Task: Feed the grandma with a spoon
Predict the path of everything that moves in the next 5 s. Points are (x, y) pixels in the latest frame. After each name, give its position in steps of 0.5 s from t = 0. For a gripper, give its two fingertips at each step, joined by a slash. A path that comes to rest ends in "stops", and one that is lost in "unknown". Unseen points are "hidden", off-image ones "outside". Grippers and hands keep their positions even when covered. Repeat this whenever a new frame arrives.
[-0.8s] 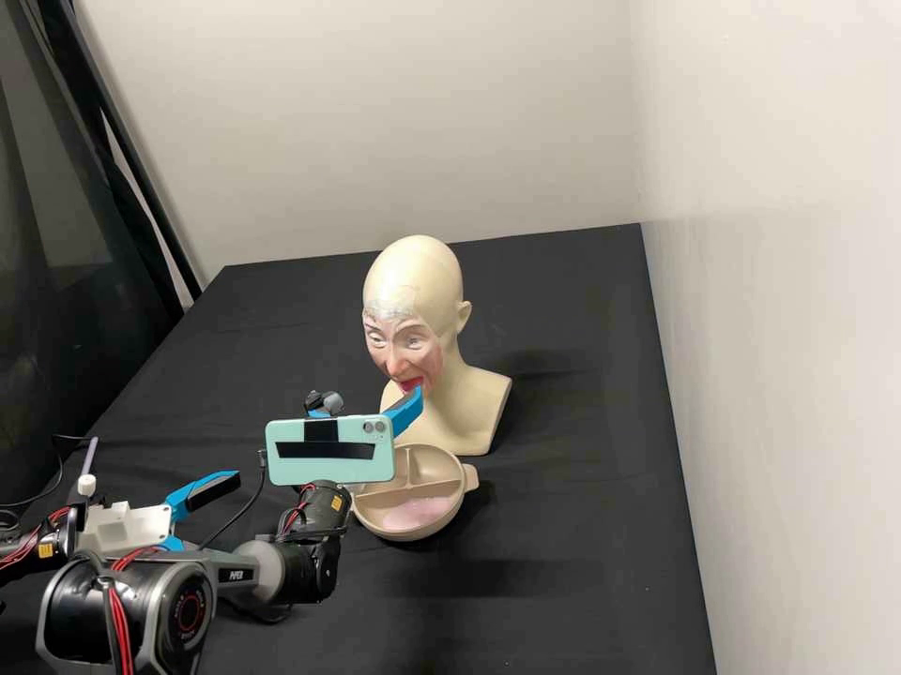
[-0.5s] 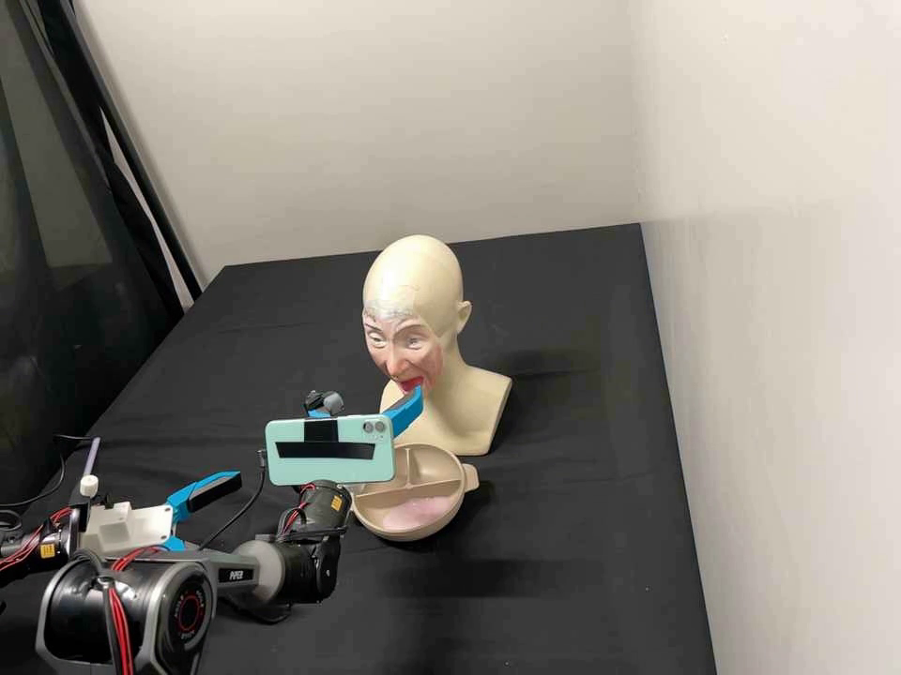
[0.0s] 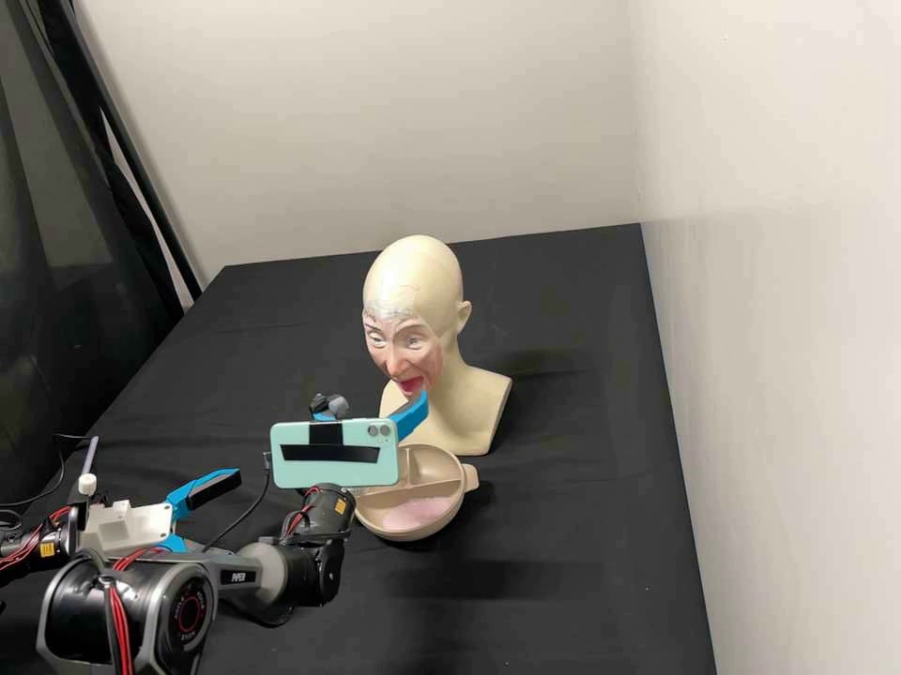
right gripper: (324, 401)/(425, 392) (338, 419)/(442, 415) (343, 422)/(444, 418) (351, 423)/(437, 419) (362, 426)/(428, 423) (372, 444)/(421, 441) (382, 469)/(414, 466) (395, 491)/(413, 490) (403, 491)/(417, 491) (408, 481)/(422, 482) (411, 474)/(425, 475)

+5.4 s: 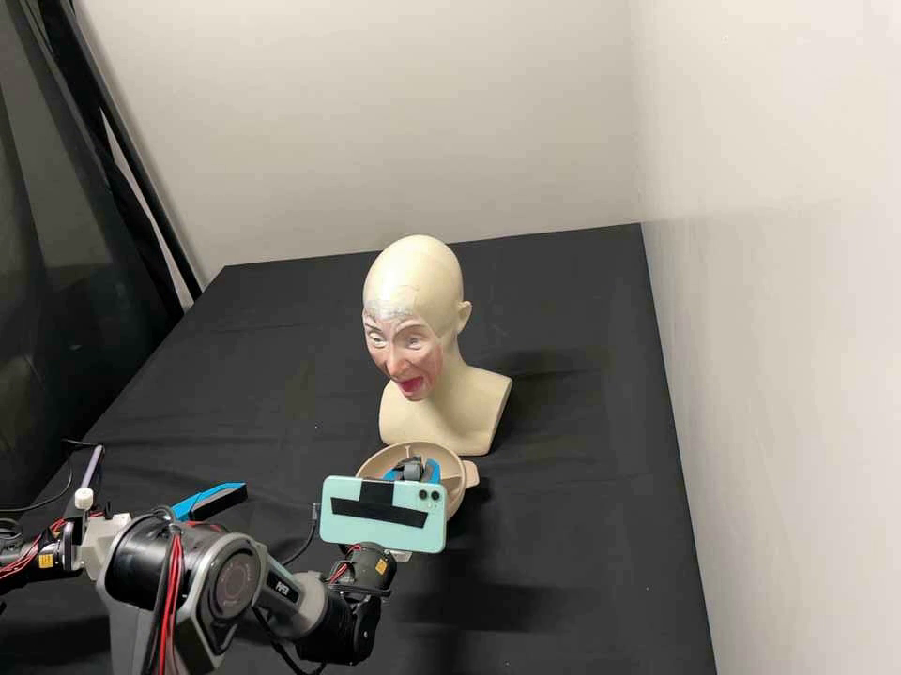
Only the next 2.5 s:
beige spoon: hidden (412, 444) (410, 427) (405, 398) (404, 386) (400, 384)
right gripper: (415, 458)/(431, 460) (411, 433)/(428, 435) (408, 406)/(424, 407) (404, 378)/(421, 378) (403, 367)/(421, 367) (398, 365)/(416, 365)

